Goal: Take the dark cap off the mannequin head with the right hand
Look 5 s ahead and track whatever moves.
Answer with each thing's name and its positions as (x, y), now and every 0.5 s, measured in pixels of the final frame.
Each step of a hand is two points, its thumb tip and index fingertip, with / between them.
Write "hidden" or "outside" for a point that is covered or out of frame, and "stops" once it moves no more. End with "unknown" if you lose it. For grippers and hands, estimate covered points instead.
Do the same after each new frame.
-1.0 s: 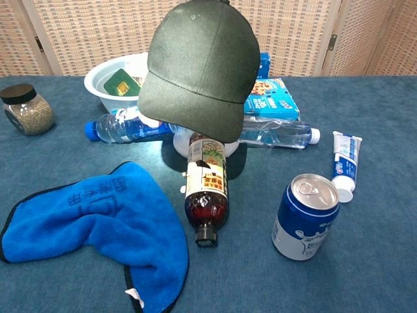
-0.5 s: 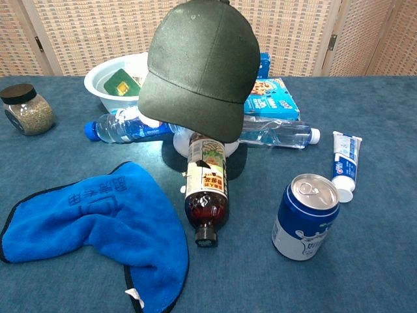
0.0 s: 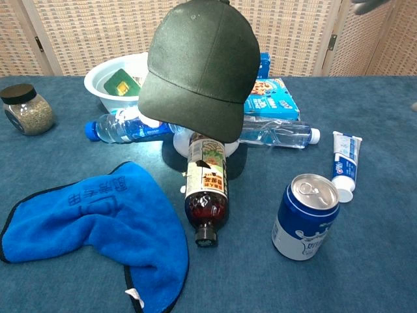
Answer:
dark baseball cap: (201, 70) (201, 70) (201, 70) (201, 70) (201, 70) (200, 70) (200, 63) (201, 48) (205, 34) (210, 22) (216, 11)
five-fingered robot hand: (412, 107)/(352, 0) (326, 111)/(260, 9) (271, 122)/(203, 24) (235, 132)/(165, 39) (217, 149)/(147, 64) (197, 148)/(128, 67) (181, 128)/(120, 52) (170, 97)/(159, 73) (169, 72)/(176, 61) (173, 46)/(182, 33) (177, 22)/(186, 8)

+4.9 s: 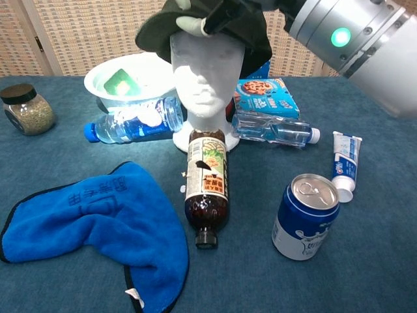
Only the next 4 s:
dark baseball cap: (212, 13) (234, 5) (279, 1) (336, 19) (339, 54) (333, 80) (331, 99) stops
five-fingered robot hand: (177, 22)/(186, 8) outside outside (317, 15)/(327, 9) (318, 64)/(326, 55) (312, 107)/(293, 61) (320, 121)/(282, 44) (383, 111)/(349, 17) outside

